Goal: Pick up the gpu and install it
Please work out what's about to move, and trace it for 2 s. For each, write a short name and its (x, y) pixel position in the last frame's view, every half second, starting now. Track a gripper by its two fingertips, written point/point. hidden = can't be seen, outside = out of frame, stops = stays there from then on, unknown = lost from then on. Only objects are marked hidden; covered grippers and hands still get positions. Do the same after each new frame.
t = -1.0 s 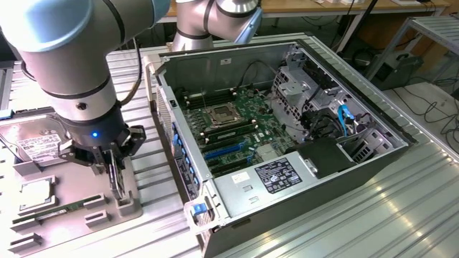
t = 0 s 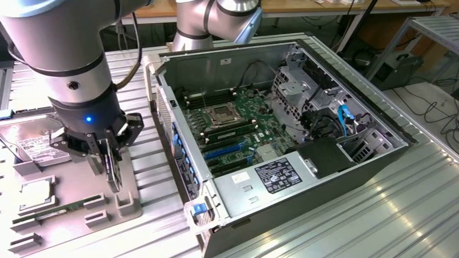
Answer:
graphics card: (110, 163) (108, 159) (105, 154) (103, 149) (100, 143)
gripper: (118, 158)/(107, 161) (116, 154)/(105, 157) (115, 149)/(103, 152) (113, 145)/(101, 148) (111, 139)/(99, 142)

